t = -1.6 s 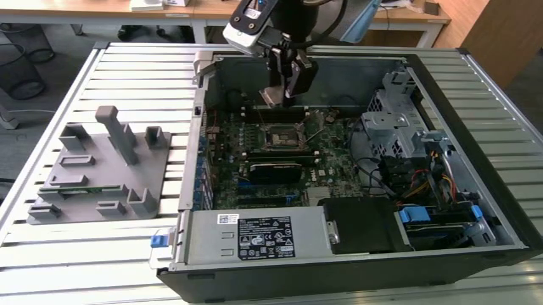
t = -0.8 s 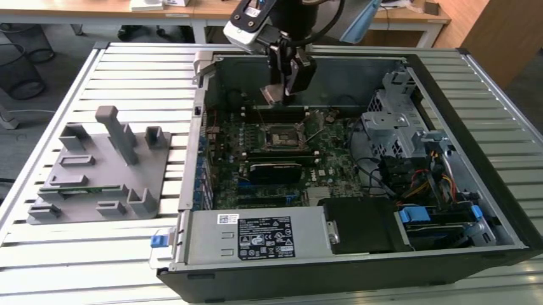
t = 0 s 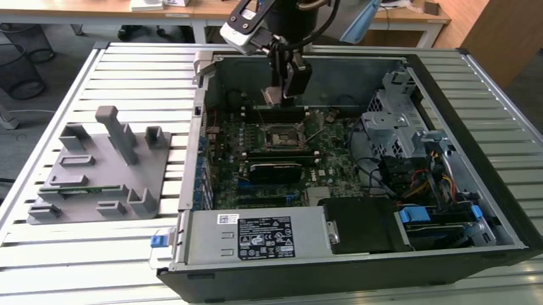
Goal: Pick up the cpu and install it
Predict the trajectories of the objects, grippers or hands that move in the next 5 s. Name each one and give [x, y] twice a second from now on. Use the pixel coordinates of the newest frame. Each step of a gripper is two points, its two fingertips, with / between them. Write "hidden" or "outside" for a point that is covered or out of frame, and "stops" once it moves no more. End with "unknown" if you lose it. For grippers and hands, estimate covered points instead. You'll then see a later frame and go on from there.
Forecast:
square silver CPU: [278, 97] [279, 97] [279, 97] [280, 97] [281, 97] [283, 98] [284, 99] [284, 101] [284, 103] [284, 105] [284, 108]
gripper: [286, 116]/[278, 98] [286, 117]/[279, 99] [286, 118]/[280, 100] [285, 119]/[281, 102] [284, 118]/[281, 101] [286, 117]/[283, 100] [287, 119]/[284, 102] [288, 122]/[284, 105] [287, 122]/[284, 105] [287, 124]/[284, 108] [287, 126]/[284, 110]

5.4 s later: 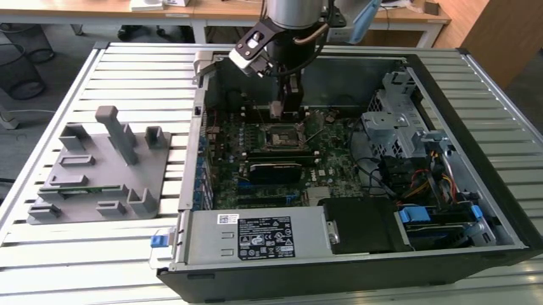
square silver CPU: [284, 109] [285, 111] [285, 113] [286, 114] [286, 115] [286, 115] [286, 115] [286, 116] [286, 118] stops
gripper: [287, 127]/[283, 111] [287, 129]/[283, 113] [287, 131]/[284, 115] [289, 132]/[285, 116] [289, 132]/[285, 116] [289, 133]/[285, 117] [289, 133]/[285, 117] [288, 134]/[285, 118] [288, 135]/[285, 120] stops

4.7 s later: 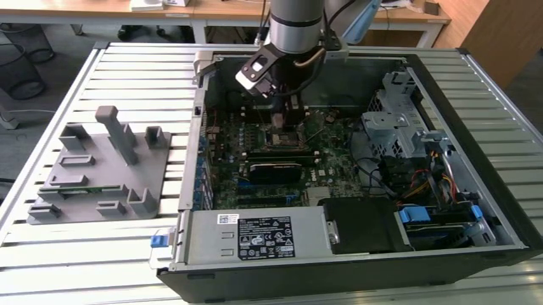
square silver CPU: [286, 120] [286, 122] [286, 125] [286, 127] [286, 129] [285, 130] stops
gripper: [288, 138]/[285, 122] [288, 140]/[285, 125] [289, 142]/[286, 126] [288, 144]/[286, 129] [288, 146]/[285, 130] [288, 147]/[285, 131] stops

